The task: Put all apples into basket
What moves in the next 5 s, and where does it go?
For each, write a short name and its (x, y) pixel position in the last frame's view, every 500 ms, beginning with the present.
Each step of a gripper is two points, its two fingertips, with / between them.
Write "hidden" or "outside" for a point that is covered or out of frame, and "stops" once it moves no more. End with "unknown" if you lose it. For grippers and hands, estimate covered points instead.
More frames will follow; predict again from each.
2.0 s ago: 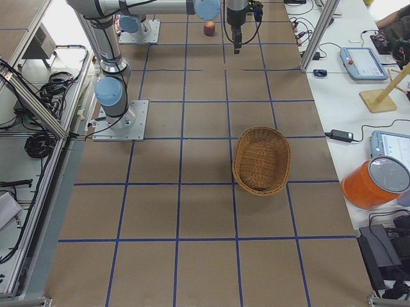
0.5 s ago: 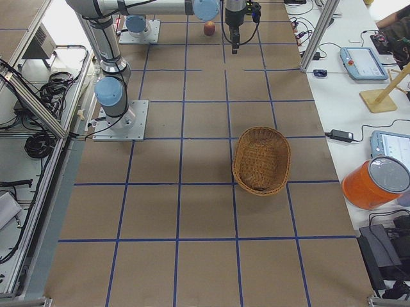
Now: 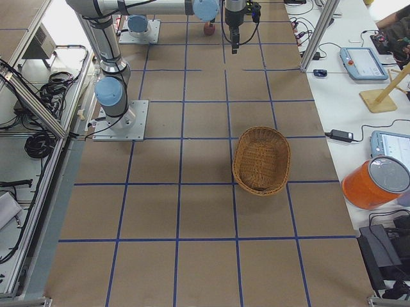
red-yellow apple: (209, 28) (215, 29) (220, 30) (224, 36) (225, 53) (225, 65) stops
robot's left gripper: (210, 20)/(211, 27) (208, 27)/(208, 34) (214, 25)/(216, 31) (222, 37)/(227, 42) (222, 59)/(227, 65) (223, 49)/(229, 56) (218, 8)/(222, 16) outside outside outside outside/(215, 2)
robot's right gripper: (233, 40)/(234, 53) (233, 40)/(235, 53) (233, 40)/(235, 53) (233, 40)/(235, 53) (233, 40)/(235, 53) (233, 41)/(235, 54) (237, 45)/(237, 58) (238, 49)/(240, 60) (231, 55)/(232, 65) (228, 61)/(229, 70) (230, 62)/(232, 69)

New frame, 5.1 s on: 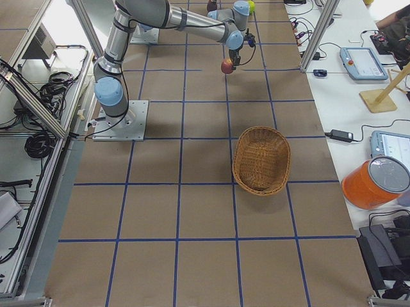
red-yellow apple: (227, 66) (241, 97) (254, 128) (258, 153) (262, 167) stops
dark red apple: (212, 6) (211, 5) (212, 5) (221, 15) (227, 33) (228, 53) (226, 61) (225, 65) stops
robot's left gripper: outside/(215, 4) (214, 4)/(213, 10) (213, 2)/(212, 7) (221, 8)/(224, 13) (227, 32)/(231, 38) (227, 56)/(231, 61) (226, 53)/(231, 61) (225, 24)/(228, 33) outside/(229, 3) outside outside
robot's right gripper: (231, 63)/(233, 69) (246, 82)/(250, 89) (258, 127)/(263, 137) (263, 151)/(269, 162) (269, 147)/(278, 163) (276, 123)/(286, 138) (268, 108)/(277, 122) (257, 80)/(262, 93) (238, 56)/(239, 67) (223, 57)/(221, 67) (223, 59)/(222, 69)

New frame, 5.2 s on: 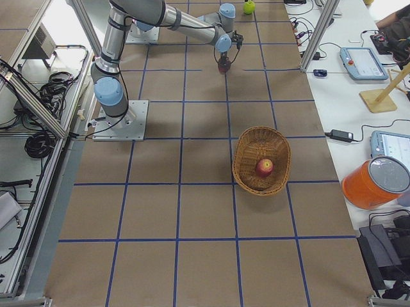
dark red apple: (224, 65) (224, 64) (234, 74) (249, 89) (256, 110) (252, 139) (248, 159) (248, 157) (248, 156) (248, 154) (249, 152)
green apple: (249, 7) (249, 7) (248, 6) (245, 4) (242, 11) (236, 28) (232, 42) hidden hidden hidden (224, 67)
robot's left gripper: outside/(247, 1) (249, 3)/(249, 9) (250, 5)/(250, 12) (248, 3)/(248, 9) (243, 3)/(245, 9) (236, 21)/(240, 28) (229, 46)/(233, 54) (225, 61)/(228, 69) (224, 40)/(227, 49) (209, 5)/(211, 15) outside
robot's right gripper: (224, 57)/(222, 67) (224, 58)/(223, 68) (234, 59)/(233, 67) (254, 68)/(255, 76) (265, 116)/(269, 127) (263, 147)/(269, 159) (263, 144)/(271, 160) (268, 114)/(276, 128) (260, 85)/(265, 98) (242, 60)/(243, 72) (227, 52)/(227, 63)

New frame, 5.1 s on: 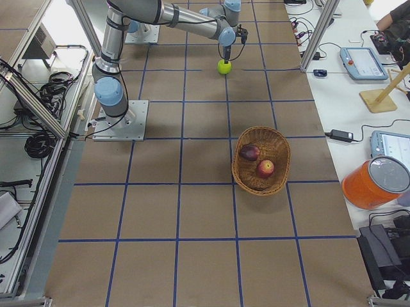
green apple: (224, 67) (225, 67) (226, 67) (225, 67) (223, 67) (223, 66) (222, 66) (223, 66) (225, 64) (227, 62) (244, 93)
robot's right gripper: (226, 53)/(226, 64) (224, 62)/(223, 72) (226, 63)/(227, 73) (226, 63)/(226, 72) (226, 61)/(226, 70) (223, 59)/(224, 69) (224, 57)/(225, 66) (223, 57)/(224, 67) (222, 63)/(222, 73) (226, 61)/(227, 70) (248, 71)/(250, 81)

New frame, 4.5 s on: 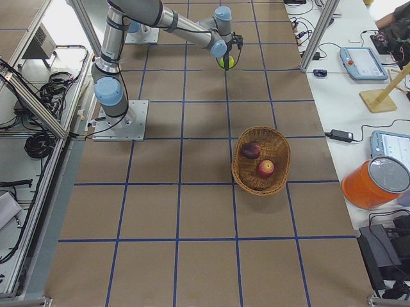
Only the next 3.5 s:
green apple: (227, 62) (245, 94) (263, 125) (271, 142) (270, 145) (269, 149) stops
robot's right gripper: (226, 61)/(227, 70) (248, 71)/(251, 82) (265, 121)/(271, 135) (271, 137)/(277, 151) (271, 125)/(278, 140) (247, 59)/(251, 73) (213, 39)/(215, 51) (224, 42)/(225, 54)

